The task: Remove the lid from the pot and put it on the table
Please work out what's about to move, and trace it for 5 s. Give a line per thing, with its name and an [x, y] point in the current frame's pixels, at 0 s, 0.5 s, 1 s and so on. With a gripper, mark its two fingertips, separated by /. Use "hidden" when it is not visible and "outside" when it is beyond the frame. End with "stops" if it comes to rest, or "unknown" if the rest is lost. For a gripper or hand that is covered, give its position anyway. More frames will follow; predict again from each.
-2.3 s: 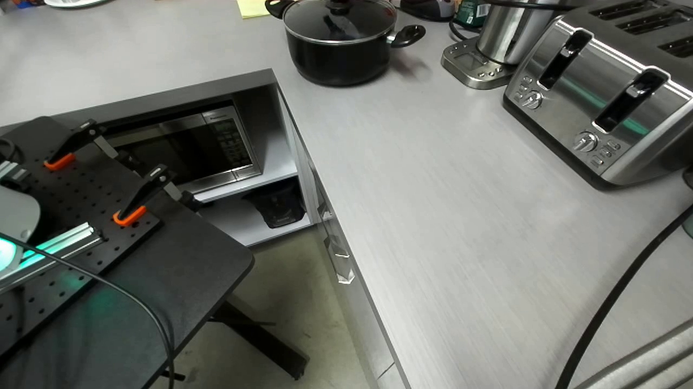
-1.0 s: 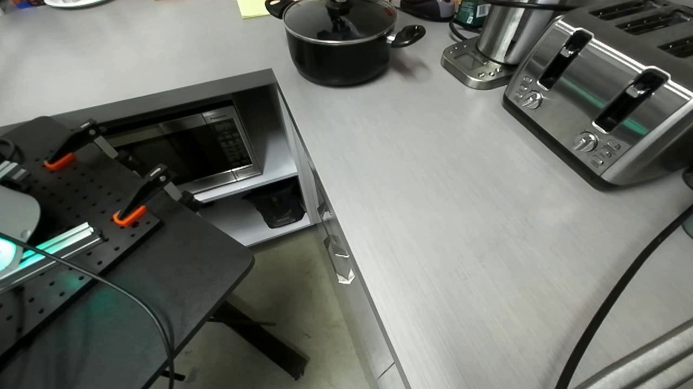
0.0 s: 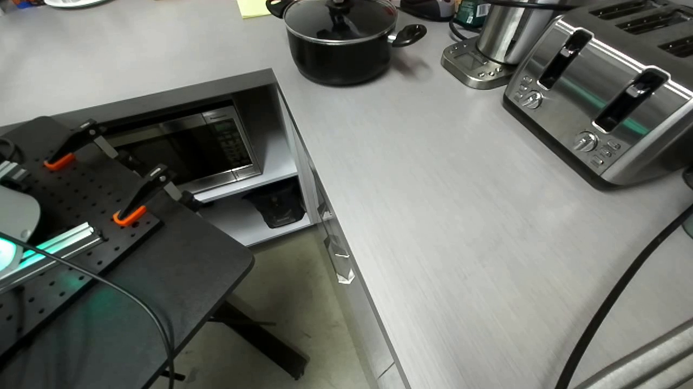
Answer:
glass pot lid with black knob: [341, 18] [332, 9] [323, 0] hidden hidden hidden hidden [222, 15] [228, 32] stops
robot gripper: [337, 4]/[345, 0] outside outside outside outside outside outside [208, 4]/[227, 3] [213, 21]/[232, 18] [210, 20]/[236, 16] [207, 17]/[239, 11]

